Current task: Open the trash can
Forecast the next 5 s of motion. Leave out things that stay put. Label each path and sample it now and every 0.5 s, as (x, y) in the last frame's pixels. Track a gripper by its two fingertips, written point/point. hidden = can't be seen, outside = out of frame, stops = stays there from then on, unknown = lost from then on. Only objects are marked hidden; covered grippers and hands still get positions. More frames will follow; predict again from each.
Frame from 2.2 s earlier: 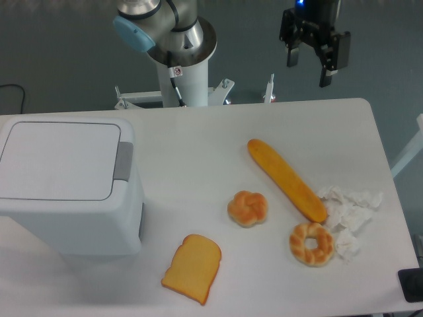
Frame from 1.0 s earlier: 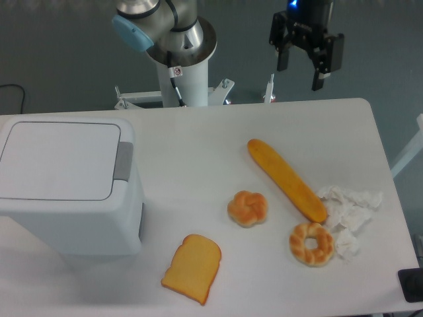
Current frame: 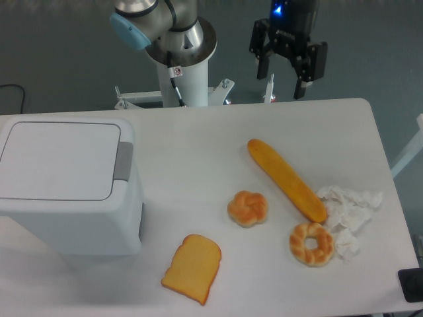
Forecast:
gripper: (295, 98)/(261, 79) (294, 104)/(253, 89) (289, 112)/(243, 99) (286, 115)/(237, 103) (276, 119)/(226, 107) (264, 131)/(213, 121) (249, 140)/(199, 128) (239, 143)/(189, 132) (224, 155)/(174, 143) (218, 164)/(168, 152) (204, 171)/(155, 157)

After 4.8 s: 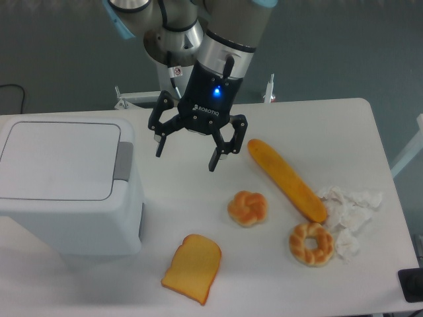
gripper: (208, 169)/(159, 156) (200, 173)/(152, 159) (194, 175)/(146, 160) (190, 177)/(142, 163) (186, 179)/(138, 165) (183, 181)/(136, 168) (181, 182)/(134, 168) (180, 182)/(134, 168) stops

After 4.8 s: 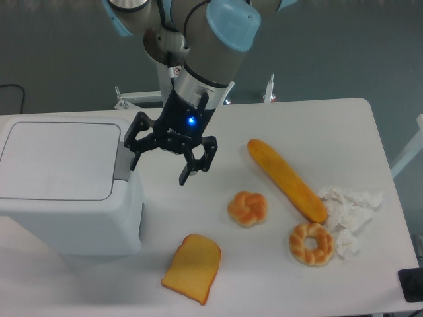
white trash can lid: (59, 160) (59, 160) (59, 160) (59, 160) (59, 160) (59, 160) (59, 160) (59, 160) (59, 160) (51, 153) (26, 139)

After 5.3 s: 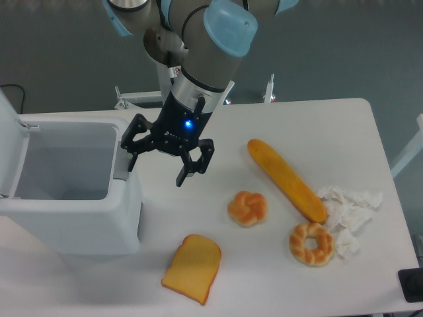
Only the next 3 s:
gripper: (176, 183)/(131, 170) (177, 183)/(132, 170) (181, 183)/(134, 169) (188, 182)/(139, 168) (191, 183)/(143, 163) (210, 178)/(163, 158) (243, 163)/(201, 147)

